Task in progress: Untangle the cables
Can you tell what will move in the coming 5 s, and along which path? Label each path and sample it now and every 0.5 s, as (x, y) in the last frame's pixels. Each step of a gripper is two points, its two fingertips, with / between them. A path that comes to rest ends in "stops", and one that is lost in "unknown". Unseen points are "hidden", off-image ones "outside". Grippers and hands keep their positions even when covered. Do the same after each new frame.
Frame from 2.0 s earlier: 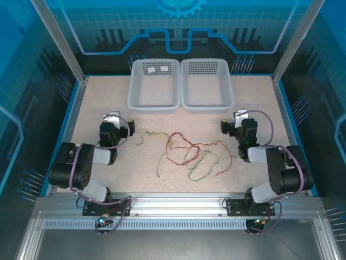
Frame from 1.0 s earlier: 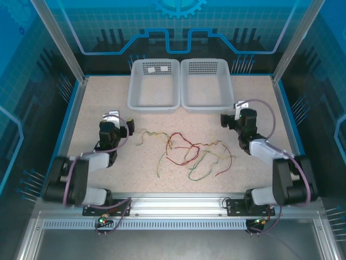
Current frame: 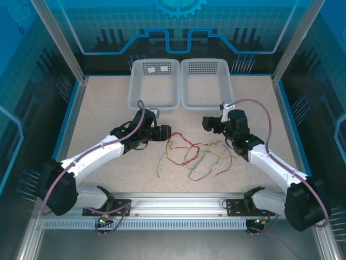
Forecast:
green-yellow cable: (163, 148) (163, 148) (155, 143) (150, 122) (146, 121) (146, 119) (152, 112) (160, 119) (177, 117) (214, 106) (233, 102)
green-yellow cable: (154, 138) (154, 138) (148, 132) (139, 112) (136, 112) (134, 115) (136, 110) (141, 117) (152, 116) (148, 114) (144, 115)
robot's left gripper: (154, 131)/(168, 131) (161, 137)/(168, 137) (161, 129)/(162, 129) (151, 112)/(152, 112) (149, 110)/(150, 110) (147, 113)/(148, 113) (139, 113)/(140, 112) (139, 114)/(139, 114) (132, 113)/(133, 113) (119, 115)/(119, 115) (103, 121)/(104, 121)
robot's right gripper: (206, 117)/(221, 117) (204, 120)/(219, 120) (197, 117)/(212, 115) (171, 114)/(180, 112) (151, 125)/(159, 125) (153, 122)/(154, 122) (162, 118)/(162, 118) (172, 117)/(173, 117) (190, 111)/(190, 111) (211, 107)/(211, 107) (242, 100)/(242, 100)

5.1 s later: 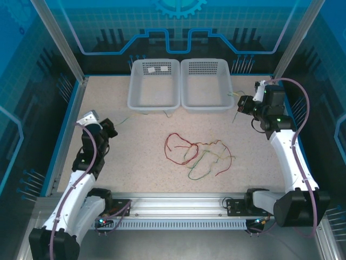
green-yellow cable: (236, 101) (223, 84) (208, 85) (197, 85) (199, 85) stops
green-yellow cable: (143, 115) (157, 114) (163, 114) (168, 114) (172, 115) (175, 115) (177, 114) (184, 114) (195, 109) (204, 100) (207, 78)
robot's left gripper: (106, 120)/(107, 120) (117, 104)/(118, 104) (116, 95)/(116, 95) (121, 98)/(122, 98) (129, 98)/(129, 98) (136, 99)/(136, 99) (151, 109)/(151, 109) (183, 116)/(183, 116) (172, 114)/(179, 116) (131, 107)/(145, 108) (179, 123)/(192, 132)
robot's right gripper: (240, 100)/(240, 100) (227, 80)/(227, 80) (210, 73)/(210, 73) (195, 82)/(206, 84) (202, 83)/(216, 75) (178, 120)/(181, 111) (181, 99)/(181, 99) (181, 92)/(181, 92) (193, 88)/(193, 88) (219, 86)/(219, 86) (217, 61)/(217, 61)

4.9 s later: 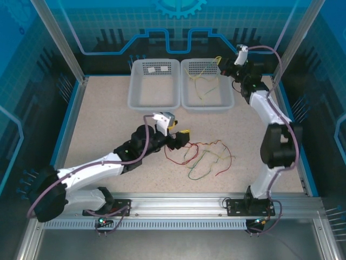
green-yellow cable: (207, 77) (209, 83) (211, 91) stops
red cable: (182, 147) (182, 147) (182, 147) (182, 147) (182, 148) (182, 148) (178, 144) (178, 143) (179, 143) (180, 143) (180, 139)
red cable: (182, 150) (182, 150) (182, 150) (182, 150) (182, 150) (182, 151) (178, 146) (178, 145) (179, 145) (180, 146) (180, 141)
red cable: (212, 152) (212, 152) (212, 152) (212, 152) (212, 152) (211, 153) (209, 139) (215, 128) (217, 137) (218, 145) (218, 145)
green-yellow cable: (208, 161) (208, 161) (208, 161) (208, 161) (208, 162) (211, 166) (213, 151) (223, 138) (220, 147) (219, 154) (219, 154)
robot's left gripper: (177, 122)/(189, 130) (171, 120)/(184, 130) (166, 120)/(180, 129) (180, 128)/(192, 135) (188, 138)/(198, 145) (185, 136)/(197, 143) (179, 128)/(191, 135) (164, 125)/(177, 129) (163, 138)/(173, 141) (164, 146)/(172, 148) (166, 143)/(166, 143)
robot's right gripper: (219, 60)/(219, 60) (213, 67)/(213, 67) (208, 65)/(225, 67) (211, 117)/(223, 116) (219, 144)/(230, 145) (223, 147)/(223, 147) (224, 131)/(224, 131) (238, 121)/(238, 121) (234, 137)/(234, 137) (231, 132)/(239, 136) (222, 121)/(237, 123)

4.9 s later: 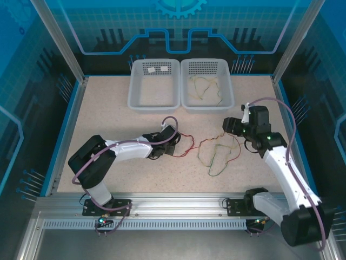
red cable: (180, 143) (182, 124) (180, 118) (180, 119) (180, 120) (178, 120) (178, 119) (178, 118) stops
red cable: (180, 145) (183, 126) (182, 120) (181, 121) (181, 122) (179, 122) (179, 122) (179, 120) stops
robot's left gripper: (167, 144)/(167, 144) (166, 126)/(166, 126) (165, 120)/(165, 120) stops
robot's right gripper: (226, 122)/(240, 125) (202, 129)/(214, 128) (197, 127)/(203, 126) (196, 133)/(201, 131) (191, 137)/(196, 135) (193, 135)/(193, 134) (189, 138)/(194, 134) (178, 150)/(187, 143) (173, 139)/(184, 133) (175, 138)/(185, 132) (175, 140)/(183, 135)

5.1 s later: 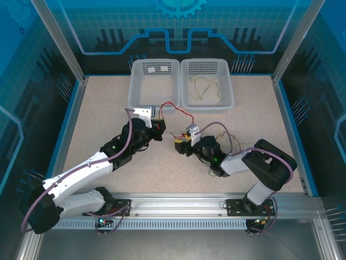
red cable: (177, 116) (179, 114) (171, 115) (161, 118) (141, 114) (122, 109) (129, 96) (144, 80) (156, 75) (161, 84) (162, 89)
red cable: (178, 119) (181, 115) (176, 115) (182, 115) (195, 110) (208, 104) (215, 108) (221, 114) (220, 115) (218, 114) (210, 113)
robot's left gripper: (164, 121)/(164, 121) (164, 120)/(164, 120) (140, 115)/(140, 115) (126, 117)/(126, 117) (99, 119)/(99, 119) (92, 115)/(92, 115) (86, 116)/(86, 115) (107, 75)/(107, 75) (121, 60)/(122, 59) (133, 69)/(134, 69) (139, 84)/(145, 83)
robot's right gripper: (175, 140)/(183, 135) (180, 133)/(182, 131) (194, 128)/(195, 128) (218, 122)/(219, 122) (234, 111)/(235, 111) (241, 107)/(242, 107) (249, 103)/(249, 103) (239, 102)/(239, 102) (240, 104)/(240, 104) (239, 105)/(239, 105) (236, 106)/(236, 105)

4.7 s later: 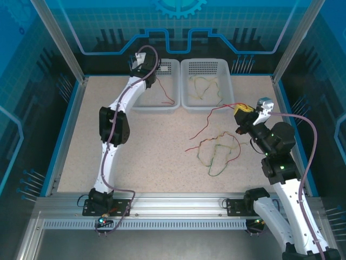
red cable: (217, 114) (205, 113) (193, 111) (186, 115) (194, 110) (197, 108) (190, 111) (183, 116) (175, 119) (172, 119) (166, 119)
robot's left gripper: (138, 74)/(139, 73) (140, 90)/(148, 89) (148, 89)/(160, 89) (180, 110)/(186, 115) (174, 110)/(183, 118) (174, 107)/(183, 121) (181, 109)/(182, 110) (178, 105)/(178, 105) (175, 105)/(175, 105) (169, 103)/(170, 103) (161, 102)/(161, 102)
robot's right gripper: (238, 105)/(238, 105) (233, 105)/(234, 104) (211, 101)/(211, 100) (195, 102)/(195, 102) (209, 99)/(209, 99) (207, 101)/(208, 101) (196, 106)/(196, 106) (193, 111)/(193, 111) (176, 125)/(177, 125) (168, 132)/(168, 132) (178, 127)/(185, 122)

